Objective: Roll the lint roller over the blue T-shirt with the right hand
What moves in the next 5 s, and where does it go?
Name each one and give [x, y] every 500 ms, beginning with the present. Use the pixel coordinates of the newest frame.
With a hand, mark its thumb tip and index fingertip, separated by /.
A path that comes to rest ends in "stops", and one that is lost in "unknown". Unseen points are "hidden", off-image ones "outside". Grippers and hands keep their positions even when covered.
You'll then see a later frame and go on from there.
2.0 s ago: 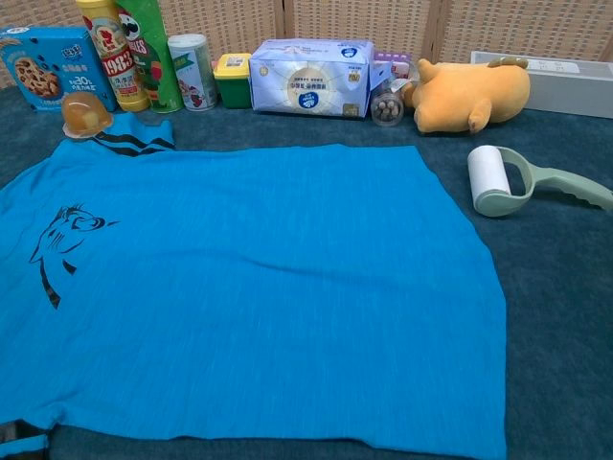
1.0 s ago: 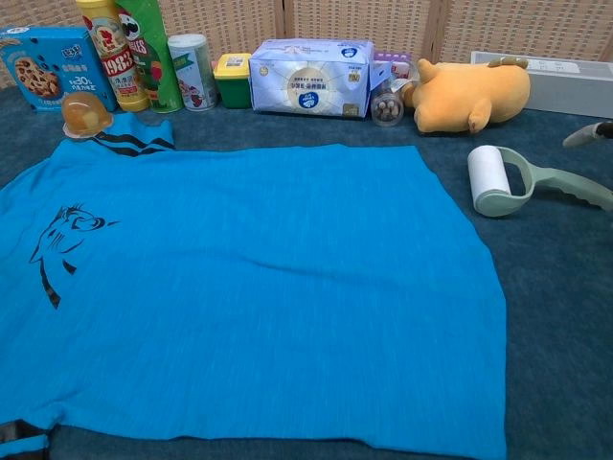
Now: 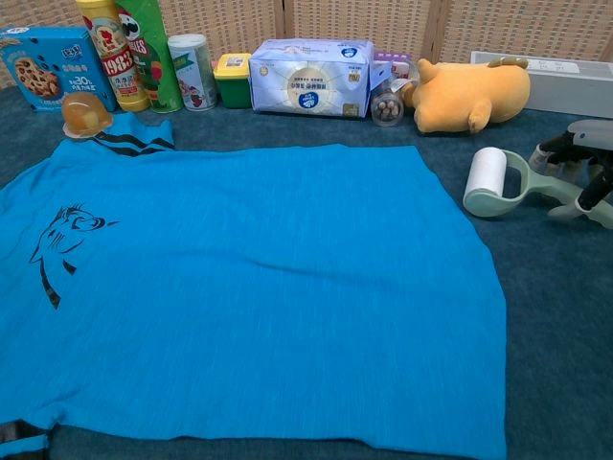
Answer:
green-handled lint roller: [529, 187] [525, 176] [503, 142] [428, 155] [376, 177] [362, 185] [359, 182] [339, 195] [343, 203] [327, 207] [328, 208]
five-fingered robot hand: [550, 214]/[531, 169] [537, 187]/[528, 195] [511, 147]/[501, 153] [439, 153]/[428, 161] [390, 175]/[380, 184] [371, 180]/[366, 193] [373, 182]/[372, 198] [351, 194]/[354, 209] [357, 201]/[366, 219] [339, 203]/[352, 221] [341, 201]/[356, 216]

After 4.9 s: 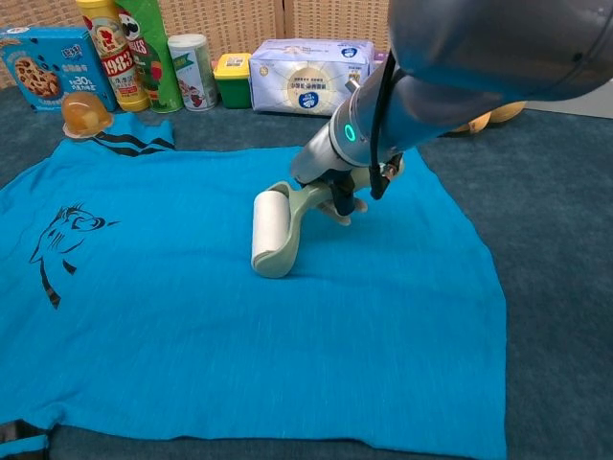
green-handled lint roller: [313, 210] [389, 199] [450, 190] [428, 191] [373, 203] [332, 214] [354, 212] [437, 197] [484, 168] [515, 174] [533, 194]
five-fingered robot hand: [324, 203]/[340, 219] [409, 191]/[421, 200] [473, 176]/[483, 184] [447, 178]/[458, 187] [394, 189]/[407, 196] [355, 198]/[369, 205] [378, 196]/[391, 203] [465, 182]/[477, 190] [506, 163]/[513, 177] [547, 181]/[512, 161] [597, 179]/[543, 126]

